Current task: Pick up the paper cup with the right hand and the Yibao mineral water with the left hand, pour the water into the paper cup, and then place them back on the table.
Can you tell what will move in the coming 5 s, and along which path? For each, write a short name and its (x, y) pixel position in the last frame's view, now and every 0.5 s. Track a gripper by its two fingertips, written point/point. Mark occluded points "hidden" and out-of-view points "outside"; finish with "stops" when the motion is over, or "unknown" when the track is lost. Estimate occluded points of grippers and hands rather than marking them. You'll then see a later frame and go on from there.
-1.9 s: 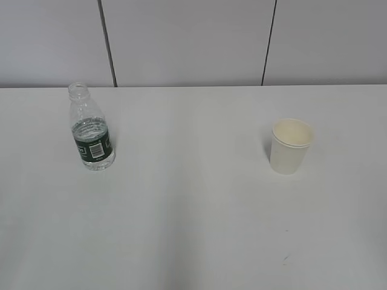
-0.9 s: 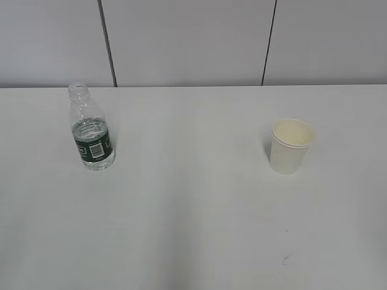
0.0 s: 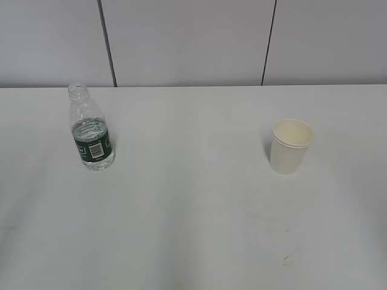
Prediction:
robot's left gripper: outside outside outside outside outside/(12, 115) outside/(26, 123) outside/(26, 121) outside/(25, 113) outside/(24, 109) outside/(23, 105) outside/(27, 111)
robot's right gripper: outside outside (343, 82)/(382, 74) (315, 116)/(349, 110) (303, 132)/(334, 128) (301, 160)/(331, 157) (291, 177)/(319, 172) (286, 171)/(314, 166) (286, 163)/(315, 160) (278, 164)/(308, 161) (275, 150)/(305, 147)

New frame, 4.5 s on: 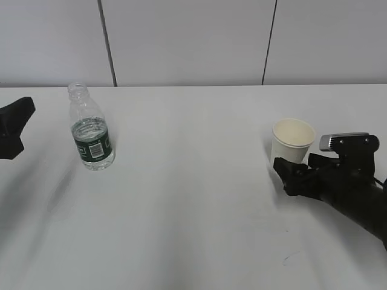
white paper cup: (291, 147) (290, 145) (289, 144) (288, 142) (288, 142) (286, 142) (283, 143) (283, 143) (283, 143) (282, 143) (266, 148)
robot's left gripper: outside/(23, 105) outside/(27, 111) outside/(29, 104) outside/(29, 104) (10, 123)/(40, 131) (37, 159)/(63, 168) (48, 148)/(79, 157) (72, 137)/(100, 145) (91, 126)/(116, 135) (94, 128)/(112, 134) (96, 129)/(110, 134)
robot's right gripper: (278, 164)/(308, 161) (275, 151)/(306, 148) (271, 149)/(300, 146) (269, 149)/(298, 146) (272, 148)/(296, 146) (271, 149)/(294, 146) (268, 150)/(290, 146) (268, 150)/(290, 146) (268, 150)/(290, 146) (268, 150)/(290, 146) (258, 155)/(279, 149)

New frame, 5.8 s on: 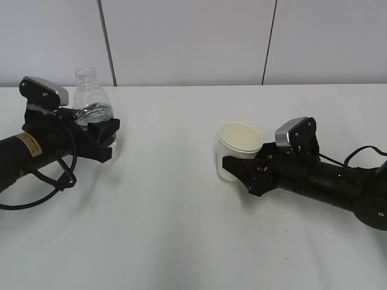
clear water bottle with green label: (96, 117) (96, 116) (102, 113) (112, 109) (117, 106) (118, 104) (118, 101) (117, 98) (116, 97) stops
white paper cup: (238, 152) (210, 151) (191, 152) (186, 152) (184, 150) (182, 147) (178, 145) (178, 146) (175, 149) stops
robot's left gripper: (103, 116)/(117, 124) (104, 119)/(117, 129) (104, 117)/(117, 128) (113, 107)/(123, 121) (121, 107)/(128, 123) (118, 100)/(123, 118) (115, 95)/(118, 114) (114, 92)/(115, 111) (112, 88)/(112, 108) (111, 84)/(109, 104) (109, 82)/(107, 101)
robot's right gripper: (227, 162)/(242, 150) (200, 161)/(213, 147) (178, 162)/(189, 147) (178, 163)/(190, 148) (178, 164)/(190, 148) (176, 156)/(187, 141) (173, 156)/(183, 141) (173, 157)/(183, 142) (171, 161)/(180, 146) stops

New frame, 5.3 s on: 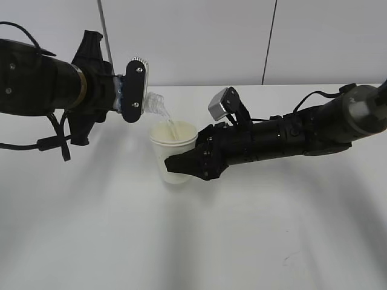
white paper cup: (174, 152) (174, 152) (174, 152) (174, 152) (174, 152) (174, 152) (174, 152) (174, 152) (177, 147) (181, 142) (190, 135)
robot's left gripper: (110, 81)/(107, 101) (110, 81)/(107, 100) (110, 80)/(107, 100) (110, 80)/(107, 99) (110, 79)/(107, 99) (109, 79)/(106, 99) (109, 79)/(106, 99) (109, 80)/(107, 100) (110, 86)/(111, 106) (110, 98)/(118, 116) (119, 101)/(131, 116)
robot's right gripper: (171, 163)/(179, 148) (171, 163)/(179, 148) (171, 163)/(180, 148) (171, 163)/(180, 148) (171, 163)/(180, 148) (171, 163)/(180, 148) (171, 163)/(180, 148) (171, 163)/(180, 148) (171, 163)/(180, 148) (173, 154)/(184, 141) (185, 145)/(197, 134)

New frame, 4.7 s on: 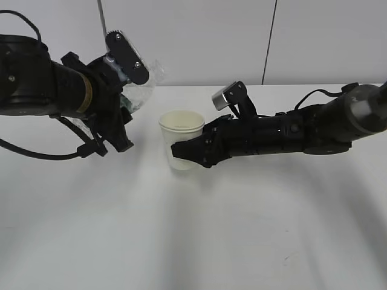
clear water bottle with green label: (123, 98) (119, 91) (116, 83) (114, 82) (113, 93) (114, 103) (112, 99) (113, 103) (114, 108) stops
white paper cup: (182, 140) (197, 132) (210, 127) (217, 125) (225, 112) (238, 93) (246, 96) (249, 106) (251, 112) stops
robot's left gripper: (117, 100)/(127, 117) (115, 98)/(128, 111) (111, 85)/(126, 94) (118, 88)/(133, 95) (114, 97)/(127, 102) (121, 106)/(133, 111) (118, 101)/(130, 106) (121, 110)/(133, 114) stops
robot's right gripper: (177, 149)/(189, 137) (192, 140)/(204, 130) (201, 137)/(214, 128) (209, 135)/(223, 127) (215, 116)/(231, 110) (226, 99)/(245, 96) (236, 100)/(255, 97) (238, 111)/(257, 108) (240, 116)/(259, 113) stops

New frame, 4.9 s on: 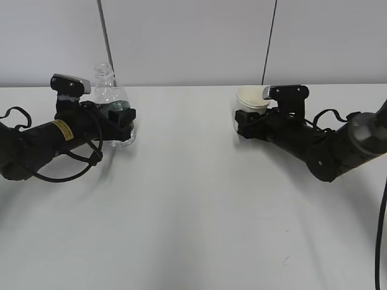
robot's right gripper: (240, 115)/(260, 113) (239, 116)/(259, 113) (238, 116)/(260, 113) (238, 115)/(260, 113) (237, 113)/(258, 111) (233, 118)/(255, 115) (234, 120)/(256, 116) (234, 121)/(256, 118) (233, 122)/(255, 119) (233, 129)/(256, 126) (237, 126)/(260, 123)

